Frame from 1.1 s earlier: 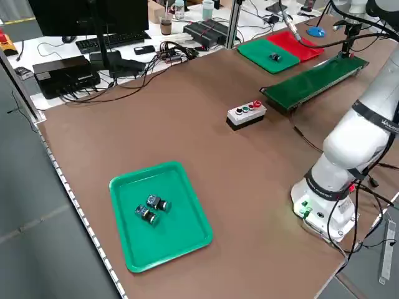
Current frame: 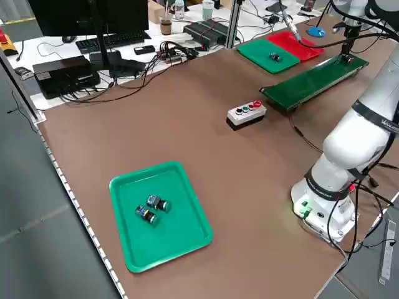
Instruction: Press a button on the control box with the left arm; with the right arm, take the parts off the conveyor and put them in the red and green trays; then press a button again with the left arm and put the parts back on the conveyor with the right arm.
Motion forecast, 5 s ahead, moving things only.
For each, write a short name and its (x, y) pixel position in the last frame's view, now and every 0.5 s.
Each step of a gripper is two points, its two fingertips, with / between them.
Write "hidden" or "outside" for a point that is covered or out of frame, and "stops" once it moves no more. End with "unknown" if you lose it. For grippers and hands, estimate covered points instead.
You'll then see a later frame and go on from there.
green-capped push-button part: (276, 57) (276, 57) (276, 57) (276, 57) (276, 57) (276, 57) (276, 57) (276, 57) (275, 58) (275, 58) (288, 57)
black two-finger gripper: (345, 59)/(343, 62) (335, 35)/(333, 39) (321, 25)/(320, 28) (300, 34)/(303, 37) (280, 43)/(287, 45) (274, 48)/(282, 50) (272, 52)/(279, 55) (271, 56)/(276, 60) (271, 57)/(275, 60) (271, 57)/(274, 60) (284, 57)/(287, 60)

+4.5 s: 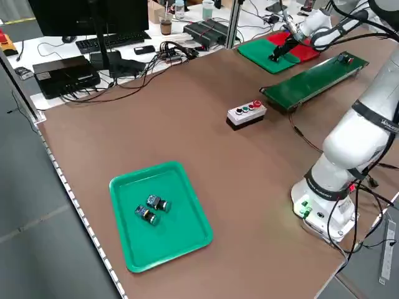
green-capped push-button part: (275, 58) (288, 57) (301, 57) (308, 60) (308, 67) (308, 74) (308, 77) stops
black two-finger gripper: (271, 57)/(274, 60) (284, 57)/(287, 60) (297, 57)/(300, 59) (304, 59)/(307, 62) (303, 66)/(307, 69) (303, 73)/(306, 77) (300, 68)/(307, 70) (297, 55)/(307, 54) outside outside outside

